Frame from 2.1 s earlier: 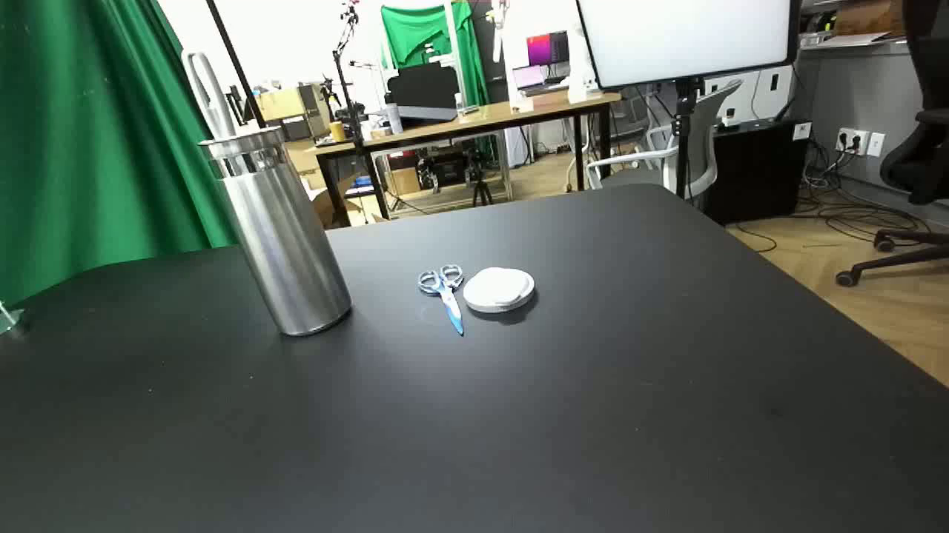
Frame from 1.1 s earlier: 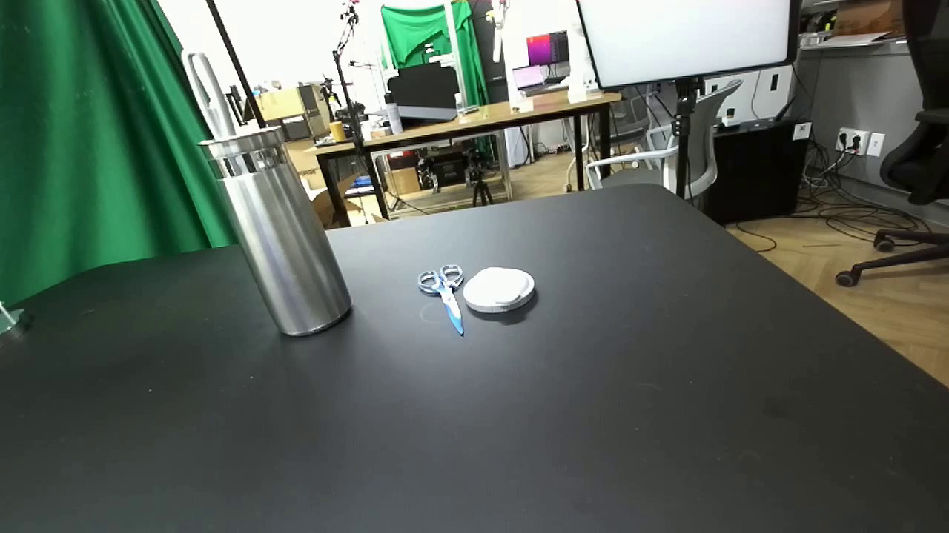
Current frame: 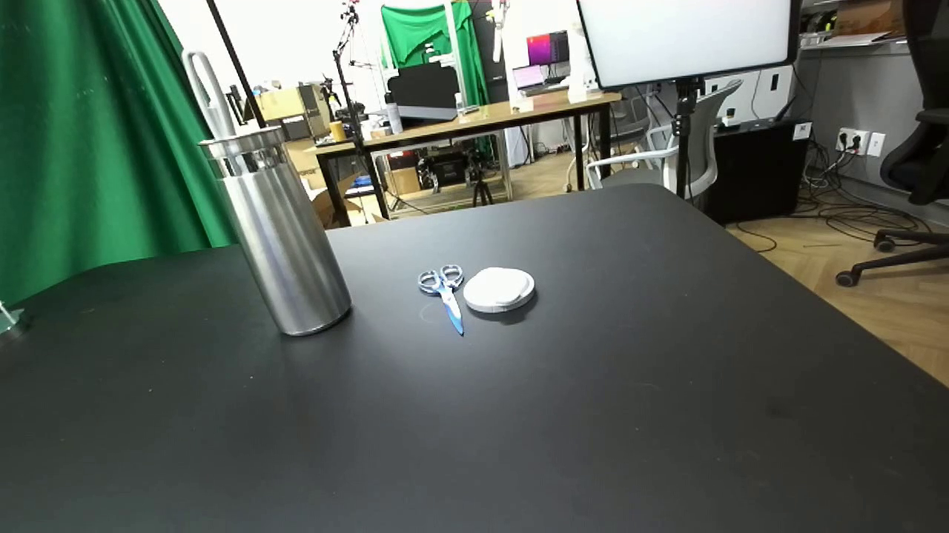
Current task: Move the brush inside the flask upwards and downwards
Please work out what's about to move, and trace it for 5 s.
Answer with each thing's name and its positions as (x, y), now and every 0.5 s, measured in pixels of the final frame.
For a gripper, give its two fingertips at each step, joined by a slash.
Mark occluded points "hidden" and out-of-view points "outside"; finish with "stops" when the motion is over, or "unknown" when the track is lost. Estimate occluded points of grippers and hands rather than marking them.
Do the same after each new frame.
gripper: outside outside outside (180, 14)/(218, 11) (190, 65)/(224, 52) (181, 92)/(216, 77) (168, 103)/(206, 90) (168, 103)/(206, 90) (175, 117)/(215, 105) (203, 129)/(232, 119) (221, 128)/(230, 125)

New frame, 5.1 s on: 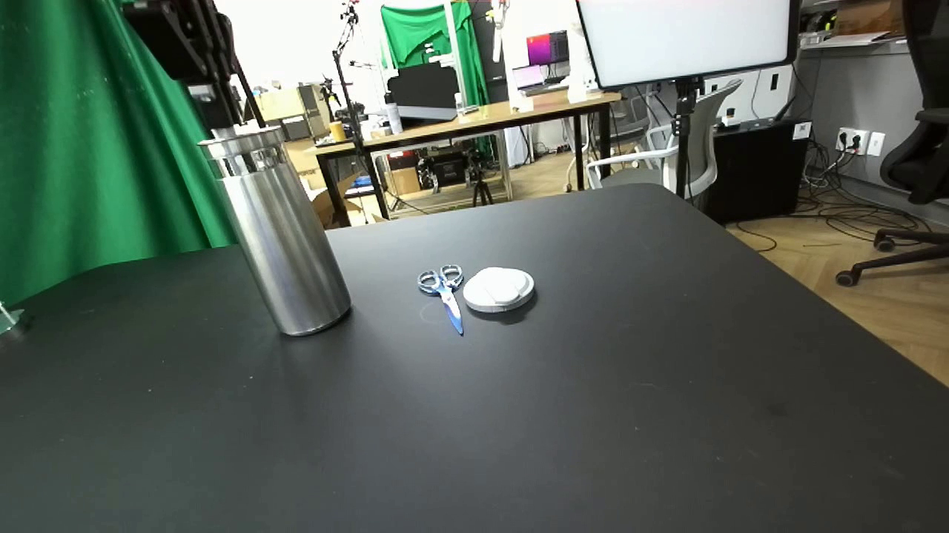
white bottle brush: (248, 179) (236, 140) (206, 83) (195, 63) (228, 111) (262, 159) (245, 121) (221, 55) (239, 109) (262, 165) (251, 120)
stainless steel flask: (279, 232) (279, 232) (279, 232) (281, 232) (288, 232) (295, 232) stops
gripper: (222, 127)/(228, 125) (214, 83)/(220, 83) outside outside (223, 76)/(230, 76) (250, 123)/(256, 123) (198, 34)/(205, 36) outside (197, 41)/(205, 43) (239, 114)/(246, 115) (220, 57)/(227, 59)

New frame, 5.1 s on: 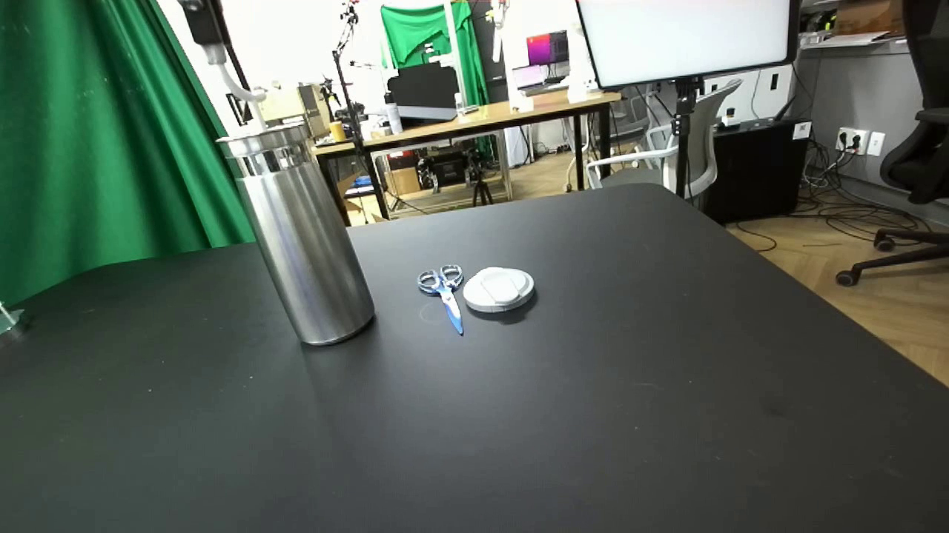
white bottle brush: (249, 113) (251, 130) (253, 147) (254, 160) (239, 117) (223, 74) (240, 113) (255, 147) (215, 49) (230, 82) (253, 155)
stainless steel flask: (300, 235) (296, 236) (292, 236) (289, 237) (291, 235) (293, 234) (292, 235) (291, 235) (289, 235) (281, 237) (280, 237)
gripper: (210, 41)/(218, 43) outside (199, 56)/(208, 57) (229, 103)/(237, 104) (189, 2)/(198, 4) outside (227, 97)/(235, 97) (231, 86)/(238, 86) outside outside/(188, 0) (235, 110)/(242, 110)

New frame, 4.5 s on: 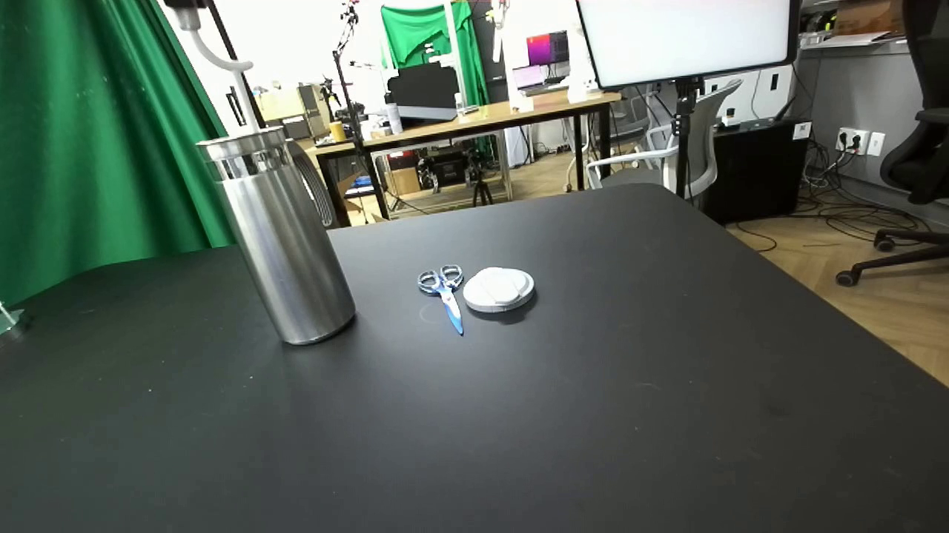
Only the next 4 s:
white bottle brush: (231, 84) (255, 160) (244, 129) (232, 104) (226, 118) (221, 133) (224, 161) (227, 173) (227, 173)
gripper: (185, 8)/(193, 9) (237, 114)/(244, 113) (230, 89)/(237, 89) outside outside (155, 37)/(163, 38) (191, 101)/(199, 102) (199, 113)/(216, 114) (158, 37)/(203, 46)

